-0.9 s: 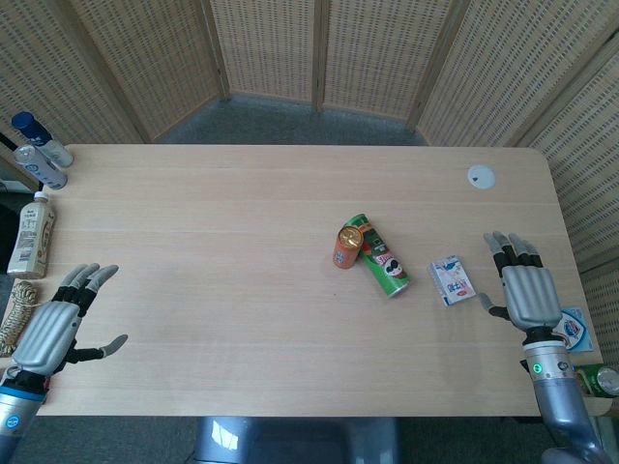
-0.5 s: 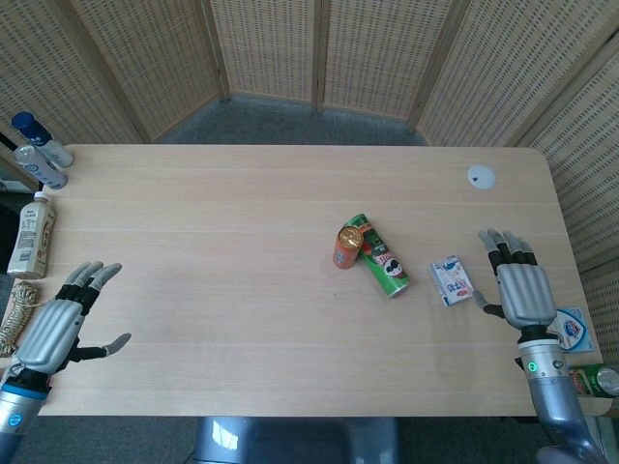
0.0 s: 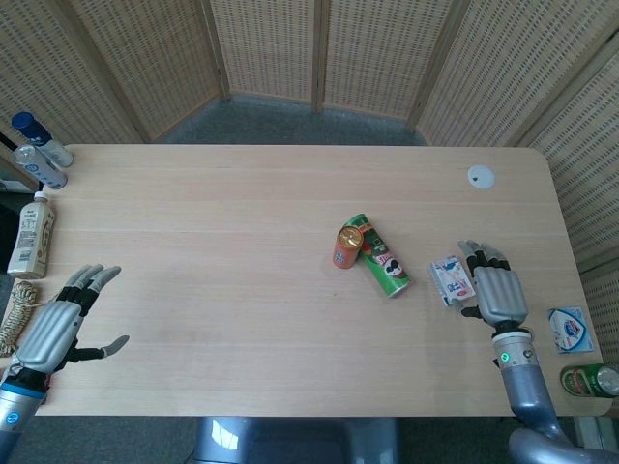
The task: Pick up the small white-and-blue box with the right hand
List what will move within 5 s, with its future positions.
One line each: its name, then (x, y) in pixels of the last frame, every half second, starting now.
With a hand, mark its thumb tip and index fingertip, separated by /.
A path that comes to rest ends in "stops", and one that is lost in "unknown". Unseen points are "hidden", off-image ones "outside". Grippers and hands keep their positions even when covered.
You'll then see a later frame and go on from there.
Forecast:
small white-and-blue box: (452, 280) (452, 280) (452, 280) (452, 280) (452, 280) (452, 280) (452, 280) (451, 282) (454, 275) (461, 241) (461, 212)
left robot hand: (128, 336)/(120, 268) (129, 334)/(122, 265) (134, 334)/(130, 263) (130, 335)/(123, 265) (129, 337)/(121, 266) (128, 338)/(120, 267) (127, 338)/(118, 267) (125, 339)/(117, 268) (125, 340)/(118, 270) (124, 350)/(115, 279) (118, 362)/(106, 291)
right robot hand: (453, 301)/(460, 243) (436, 308)/(441, 250) (437, 304)/(443, 248) (442, 301)/(448, 247) (445, 301)/(450, 246) (447, 300)/(452, 242) (446, 299)/(453, 246) (444, 298)/(450, 252) (446, 291)/(452, 246) (451, 260)/(459, 209) (448, 233)/(459, 177)

